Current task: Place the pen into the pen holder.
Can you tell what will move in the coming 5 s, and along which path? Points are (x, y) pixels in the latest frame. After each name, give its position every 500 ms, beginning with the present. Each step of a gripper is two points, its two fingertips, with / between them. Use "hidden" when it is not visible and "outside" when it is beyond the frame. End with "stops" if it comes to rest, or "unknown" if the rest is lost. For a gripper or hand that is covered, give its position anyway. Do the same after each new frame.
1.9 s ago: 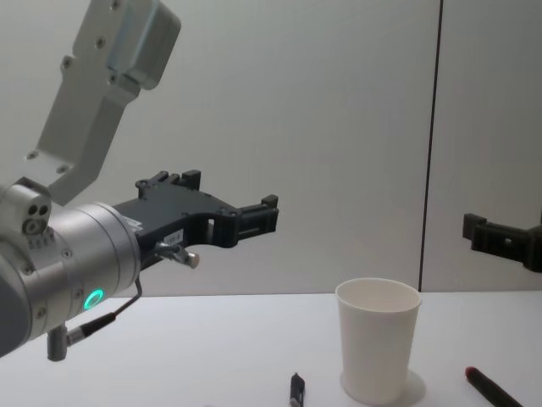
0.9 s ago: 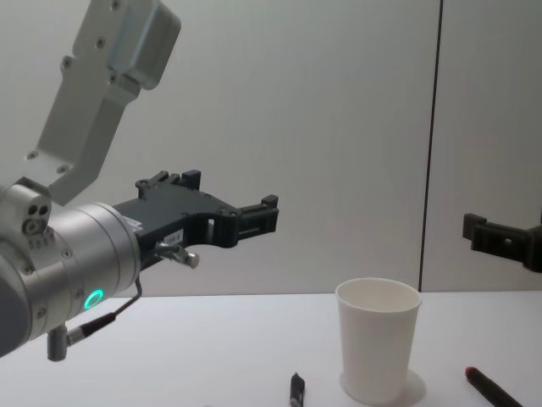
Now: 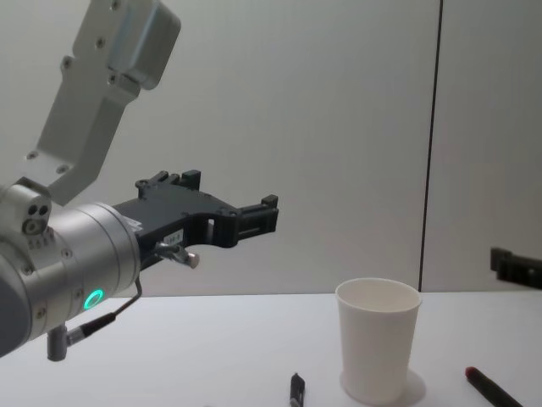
black marker with red ends: (500, 398) (500, 398) (500, 398) (500, 398) (500, 398) (500, 398) (497, 399) (494, 400) (491, 401) (490, 386) (490, 370)
right gripper: (495, 259)/(540, 249) (514, 308)/(540, 300) (483, 329)/(527, 323) (453, 343)/(501, 336) (438, 354)/(481, 346) (435, 363)/(475, 352) (442, 368)/(472, 358) (451, 372)/(470, 363) (460, 376)/(467, 369) (458, 356)/(466, 349) (455, 336)/(464, 329)

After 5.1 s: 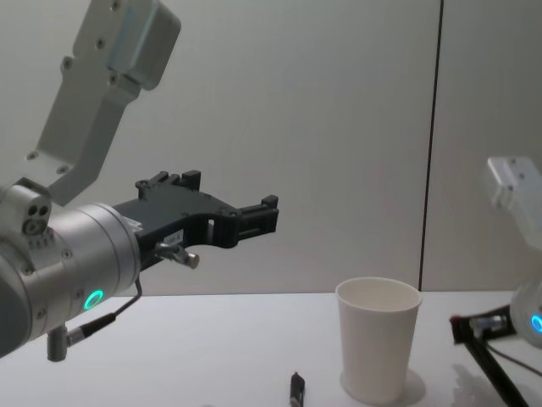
black marker with red ends: (489, 367) (468, 307) (441, 244) (408, 184) (384, 170) (369, 185) (360, 202) (359, 221) (357, 240) (355, 281) (358, 322)
right gripper: (455, 332)/(463, 325) (438, 274)/(447, 268) (415, 210)/(425, 204) (384, 148)/(398, 142) (361, 134)/(376, 128) (345, 149)/(361, 143) (335, 167)/(351, 160) (333, 187)/(349, 180) (331, 202)/(349, 195) (325, 211)/(353, 201) (321, 204)/(367, 190)

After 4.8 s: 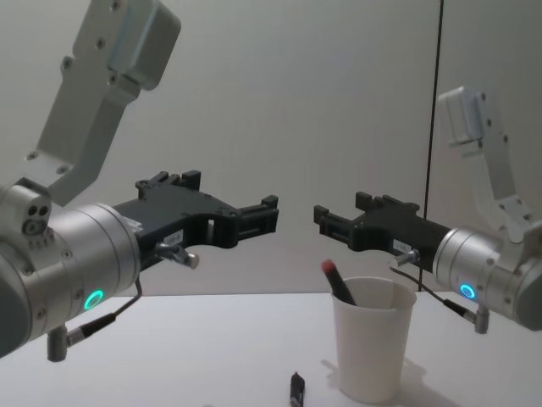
right gripper: (318, 215)/(359, 200) (327, 187)/(379, 175) (351, 160)/(412, 153) (395, 153)/(462, 151) (428, 181)/(499, 180) (451, 214)/(521, 213) (477, 239)/(540, 240) (482, 243)/(540, 243) (488, 246)/(540, 247) (493, 249)/(540, 250) (493, 249)/(540, 250)

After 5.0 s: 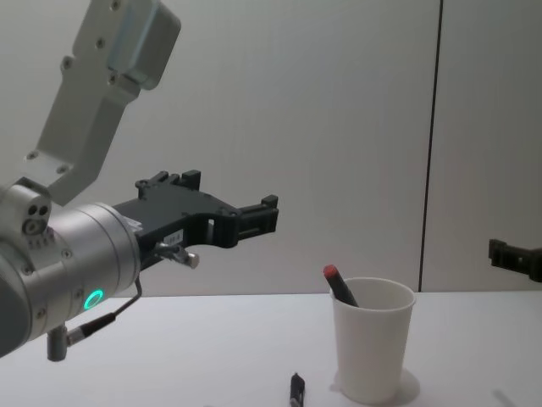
left gripper: (194, 178)/(272, 204) (194, 178)/(272, 204) (198, 202)/(274, 226) (202, 226)/(276, 247) (215, 261)/(289, 277) (237, 304)/(310, 316) (256, 339)/(327, 352) (265, 366)/(333, 384) (265, 391)/(329, 404) (265, 405)/(318, 405) (270, 405)/(303, 405)

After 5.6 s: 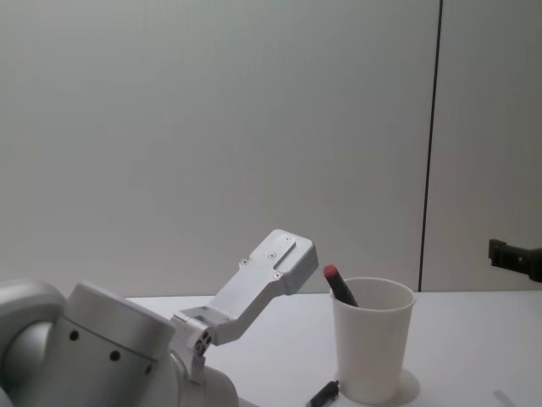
black and clear pen: (310, 405) (278, 392) (246, 378) (208, 323) (196, 256) (208, 191) (253, 135) (298, 79) (346, 46) (368, 35) (376, 31)
left gripper: (276, 405)/(285, 405) (255, 398)/(264, 401) (233, 389)/(243, 395) (198, 334)/(209, 342) (178, 270)/(191, 277) (187, 206)/(200, 212) (227, 155)/(241, 161) (266, 104)/(282, 110) (312, 68)/(329, 74) (335, 56)/(351, 62) (342, 53)/(358, 58)
right gripper: (493, 249)/(540, 250) (493, 249)/(540, 250) (493, 249)/(540, 250) (493, 249)/(540, 250) (493, 249)/(540, 250) (493, 249)/(540, 250) (493, 249)/(540, 250) (493, 249)/(540, 250) (493, 249)/(540, 250) (484, 242)/(540, 240) (479, 233)/(540, 228)

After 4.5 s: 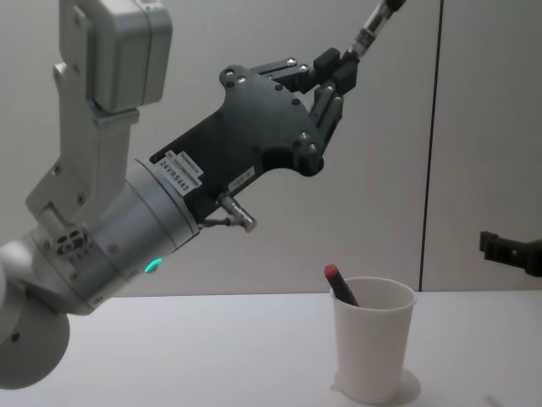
right gripper: (484, 242)/(540, 240) (479, 233)/(540, 228) (469, 209)/(531, 200) (457, 168)/(512, 162) (469, 111)/(517, 114) (488, 58)/(529, 65) (491, 18)/(520, 35) (483, 6)/(500, 20) (472, 1)/(477, 9) (444, 0)/(449, 3) (409, 0)/(418, 0)

